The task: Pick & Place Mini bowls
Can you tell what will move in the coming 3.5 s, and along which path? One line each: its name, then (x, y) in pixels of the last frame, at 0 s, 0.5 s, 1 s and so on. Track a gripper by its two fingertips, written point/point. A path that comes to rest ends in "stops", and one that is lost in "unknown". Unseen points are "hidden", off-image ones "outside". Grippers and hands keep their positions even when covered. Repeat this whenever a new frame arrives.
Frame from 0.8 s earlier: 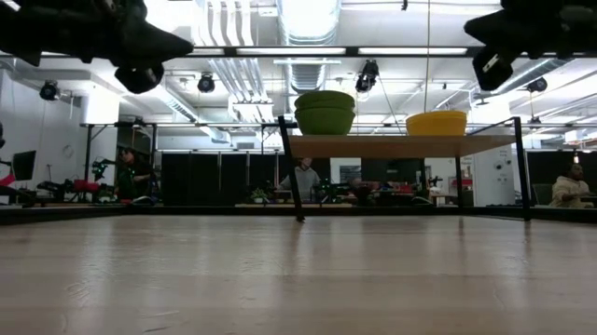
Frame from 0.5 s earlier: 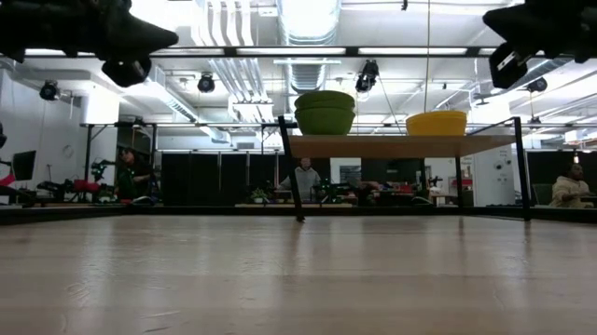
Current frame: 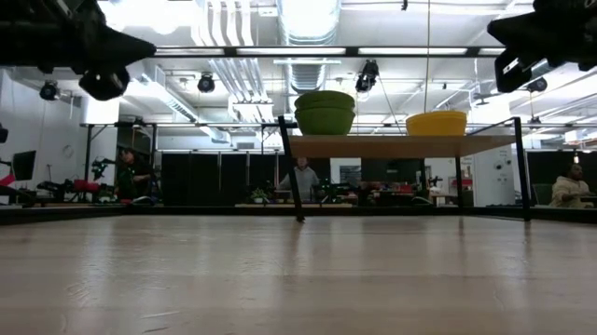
robot's left gripper: (152, 50)/(152, 50) (150, 88)/(150, 88) (150, 96)/(150, 96) stops
robot's right gripper: (490, 26)/(490, 26) (483, 59)/(483, 59) (479, 83)/(479, 83) stops

